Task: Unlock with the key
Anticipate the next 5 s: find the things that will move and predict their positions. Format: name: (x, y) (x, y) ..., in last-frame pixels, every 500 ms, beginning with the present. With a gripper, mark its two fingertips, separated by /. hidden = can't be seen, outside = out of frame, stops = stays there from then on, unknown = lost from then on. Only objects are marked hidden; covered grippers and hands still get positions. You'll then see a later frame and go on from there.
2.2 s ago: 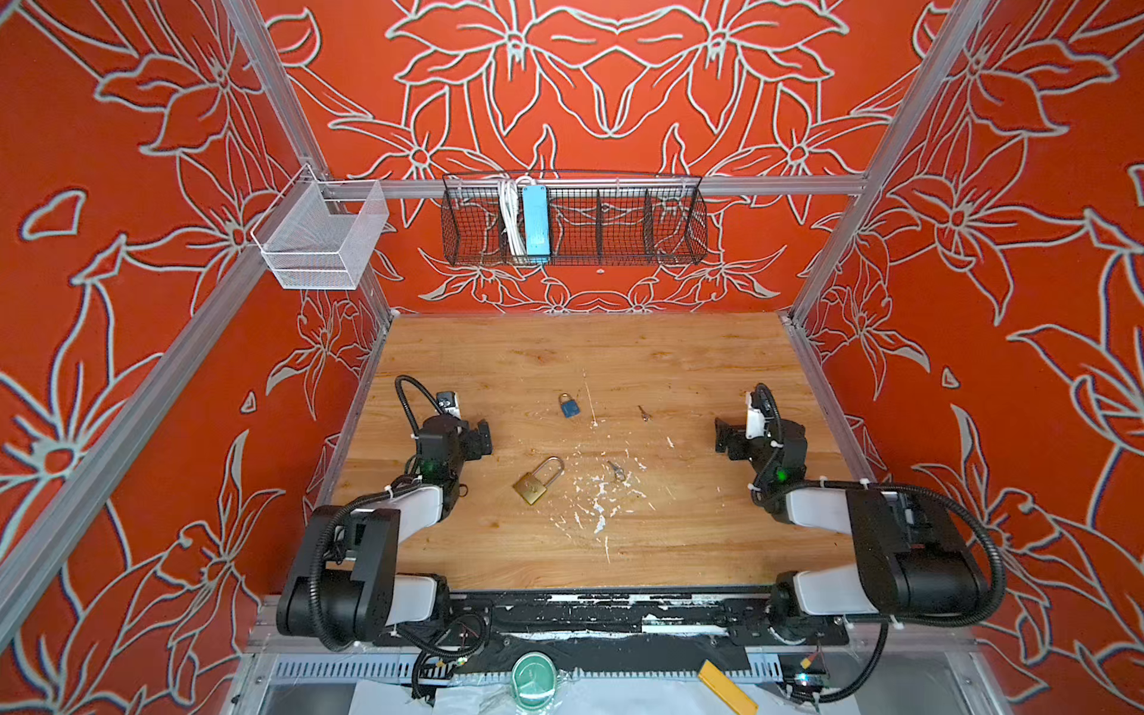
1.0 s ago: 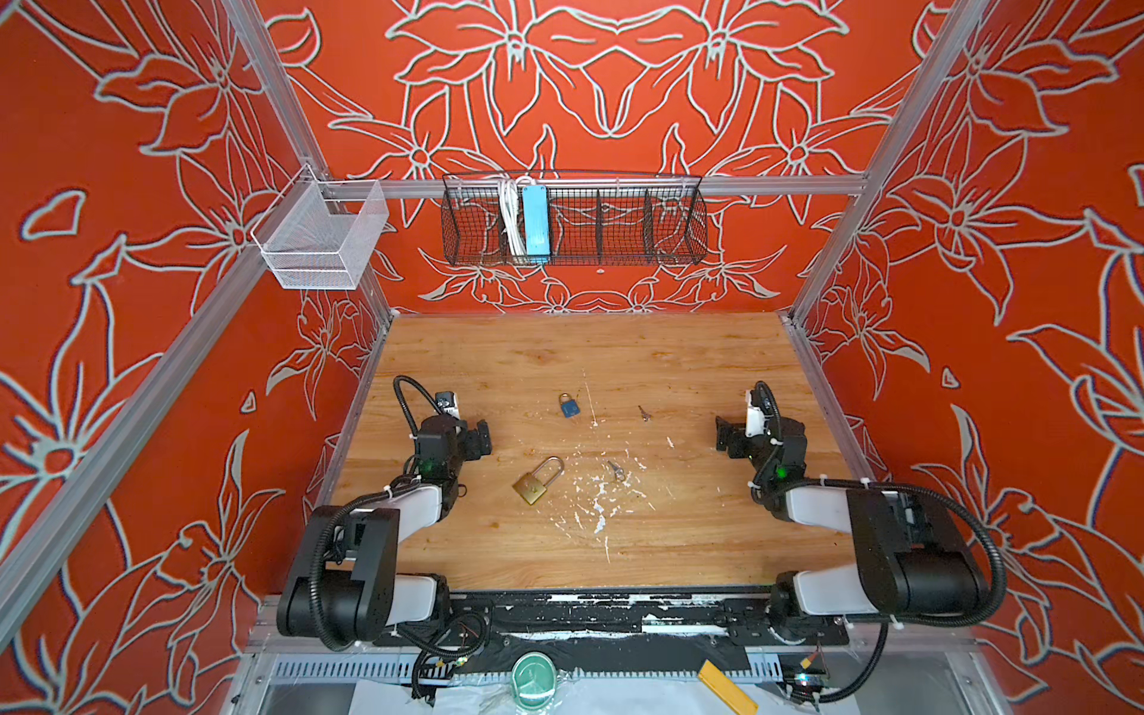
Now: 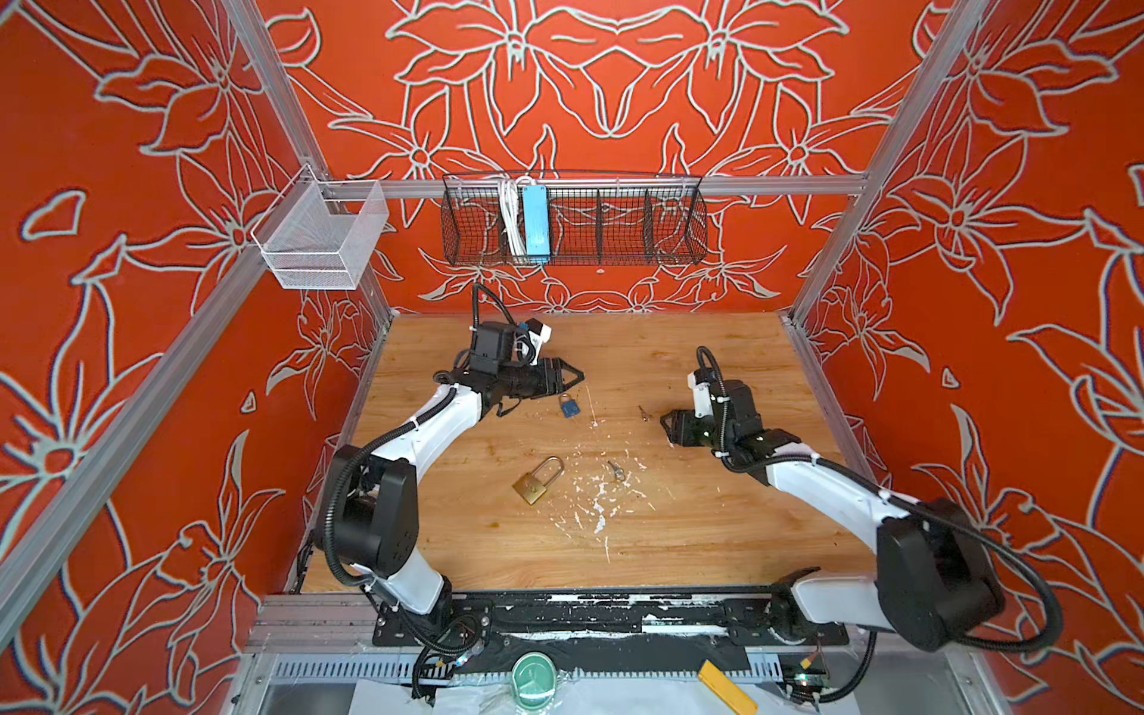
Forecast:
robot's left gripper: (565, 378)/(581, 374) (565, 360)/(583, 359) (571, 377)/(592, 377) (573, 387)/(595, 388) (575, 388)/(595, 388) (576, 388)/(596, 388) (584, 395)/(603, 394) (598, 400)/(614, 394) (607, 401)/(620, 393) (610, 409)/(623, 395) (612, 431)/(620, 398)
robot's right gripper: (663, 419)/(687, 419) (654, 423)/(676, 427) (652, 423)/(671, 428) (644, 410)/(659, 414) (643, 416)/(656, 419) (645, 417)/(649, 419) (646, 417)/(647, 417) (642, 411)/(643, 411) (642, 399)/(642, 399) (643, 398)/(644, 398) (617, 399)/(618, 399)

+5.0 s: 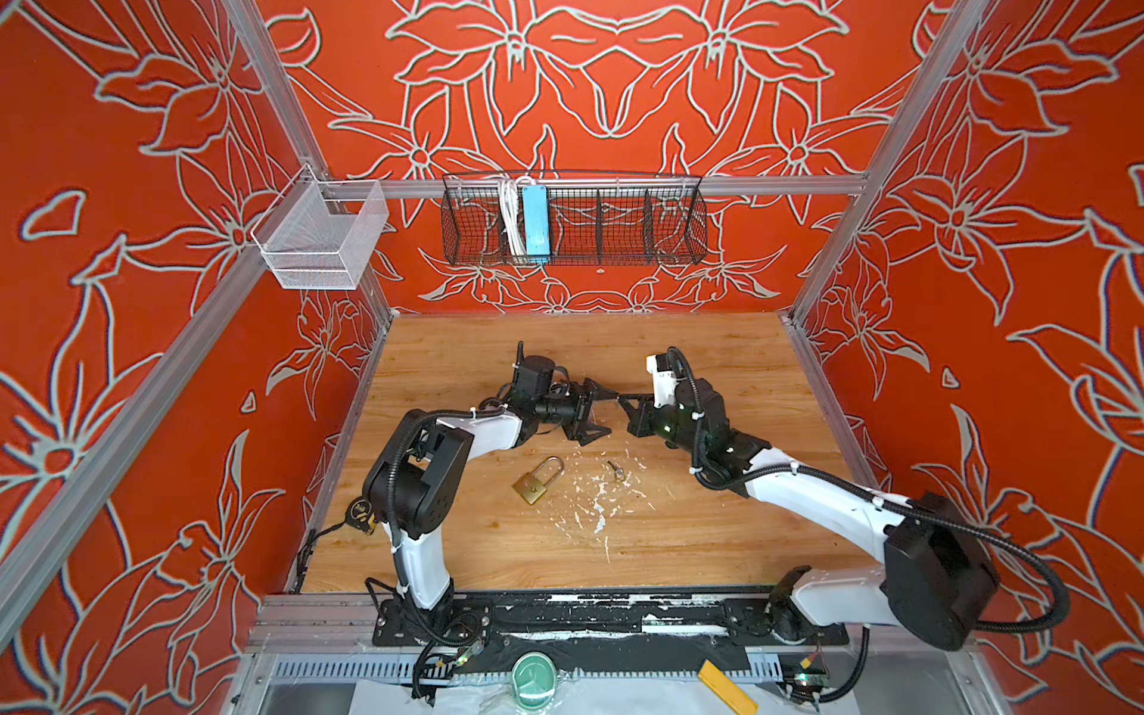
small silver key: hidden hidden (592, 397) (591, 397) (590, 398) (578, 387) (571, 388) (577, 398) (585, 405) stops
robot's left gripper: (612, 429)/(621, 398) (609, 419)/(611, 390) (593, 399)/(593, 380) (593, 389)/(593, 386) (591, 389)/(591, 389) (578, 374)/(578, 374) (568, 365)/(568, 365) (586, 379)/(586, 379) (595, 388)/(595, 388) stops
robot's right gripper: (620, 398)/(621, 398) (595, 411)/(596, 411) (595, 409)/(596, 409) (595, 408)/(595, 408) (596, 404)/(597, 404) (599, 408)/(612, 406) (604, 409)/(624, 397) (580, 432)/(593, 415) (578, 425)/(587, 411) (582, 418)/(589, 408) (584, 415)/(587, 411)

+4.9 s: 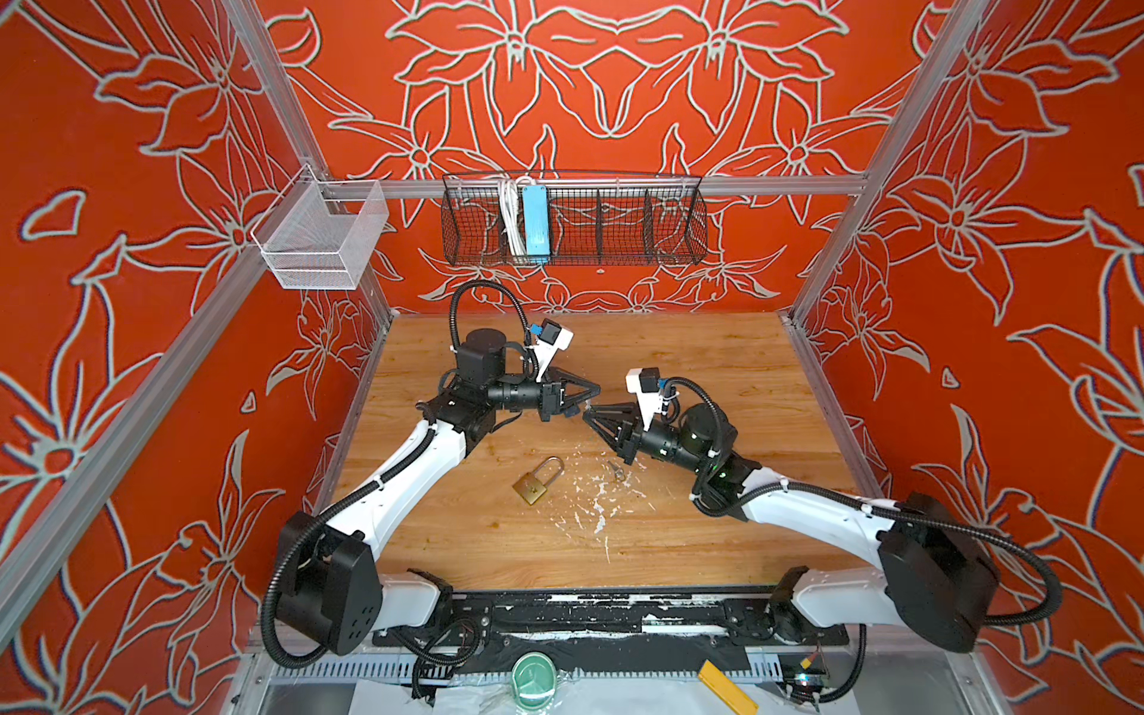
small silver key: (586, 406) (615, 404) (643, 401) (665, 440) (670, 467) stops
robot's left gripper: (599, 391)/(599, 391) (599, 391)/(599, 391) (548, 365)/(580, 371) (545, 396)/(584, 395) (554, 401)/(581, 395) (558, 406)/(579, 400) (559, 407)/(575, 402) stops
robot's right gripper: (584, 416)/(587, 410) (585, 415)/(586, 413) (614, 409)/(615, 408) (664, 445)/(666, 445) (668, 477)/(670, 477) stops

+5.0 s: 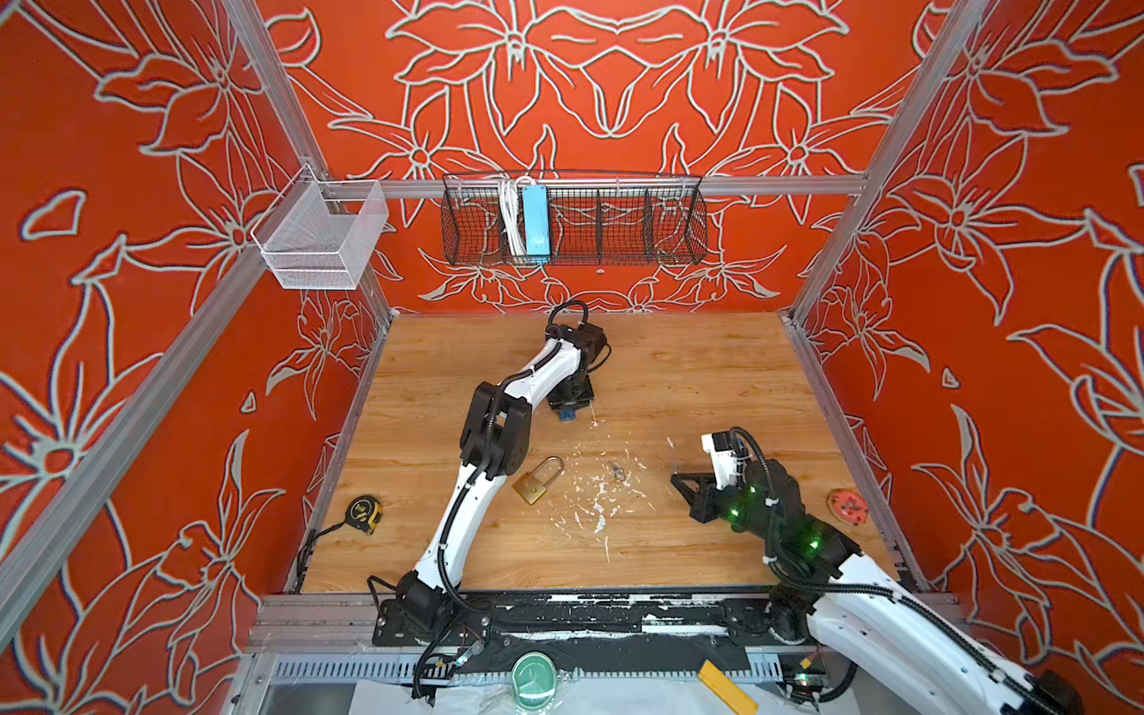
blue padlock: (567, 411) (567, 411) (577, 413) (576, 381) stops
small silver key: (676, 468) (676, 468) (674, 468) (635, 431) (612, 422) (600, 416) (586, 406) (585, 404) stops
robot's left gripper: (557, 412)/(573, 410) (560, 413)/(573, 411) (572, 412)/(585, 409) (566, 378)/(578, 374) (567, 380)/(578, 375) (569, 374)/(580, 369) stops
robot's right gripper: (672, 478)/(674, 478) (672, 479)/(674, 478) (671, 480)/(673, 480) (633, 442)/(635, 442) (606, 430)/(607, 430) (595, 427)/(597, 427) (584, 418)/(585, 418) (581, 414)/(582, 414) stops

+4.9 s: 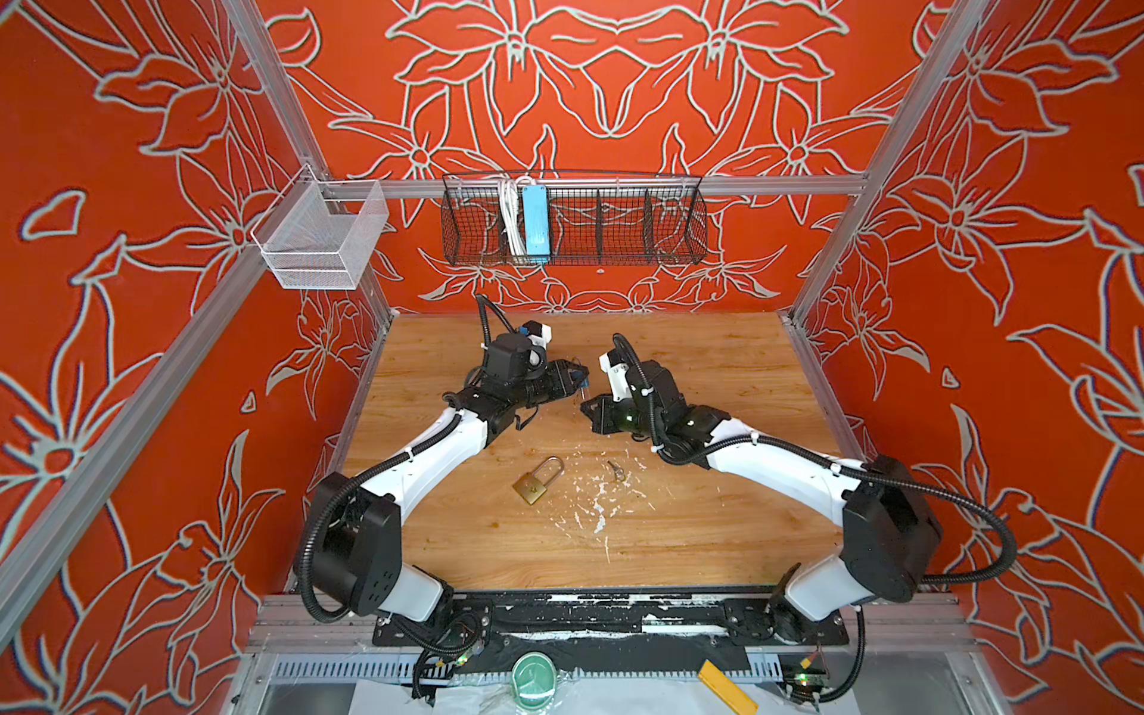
blue padlock: (583, 381) (583, 381) (583, 381) (582, 378) (578, 374) hidden hidden (563, 397) (547, 433) stops
small silver key: (584, 397) (586, 395) (586, 395) (586, 393) (583, 390) (584, 392) (583, 395) (595, 422) (609, 450) (627, 455) (634, 456)
robot's left gripper: (576, 376)/(586, 372) (577, 376)/(587, 372) (577, 376)/(588, 372) (577, 375)/(587, 372) (570, 371)/(582, 367) (573, 376)/(585, 372) (571, 378)/(582, 373) (557, 392)/(568, 384) (538, 434)/(550, 428) (543, 441)/(555, 437) (546, 442)/(563, 436)
robot's right gripper: (581, 408)/(582, 407) (585, 406)/(587, 405) (585, 405)/(586, 405) (586, 403)/(588, 403) (579, 399)/(580, 399) (583, 404)/(584, 404) (582, 403)/(584, 403) (593, 422)/(595, 422) (618, 459)/(619, 459) (635, 461)/(636, 461) (643, 459)/(644, 459)

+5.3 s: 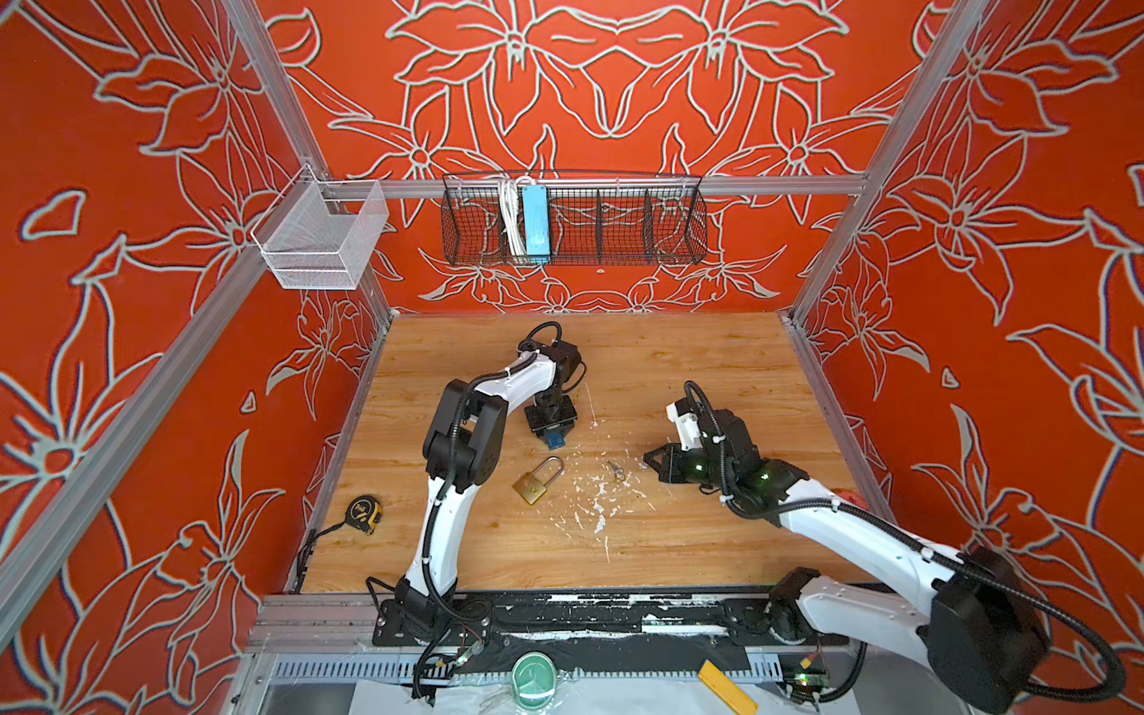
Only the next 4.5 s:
blue padlock: (554, 438) (552, 440) (547, 444) (536, 450) (531, 463) stops
small silver key: (636, 456) (627, 455) (608, 458) (586, 463) (558, 468) (546, 473) stops
robot's left gripper: (548, 442)/(562, 437) (545, 443)/(558, 438) (557, 445)/(567, 437) (534, 450)/(539, 443) (527, 466)/(530, 457) stops
robot's right gripper: (645, 458)/(646, 458) (642, 460)/(643, 460) (619, 453)/(620, 453) (592, 470)/(593, 470) (557, 469)/(558, 468) (555, 480)/(556, 479) (550, 483)/(551, 482) stops

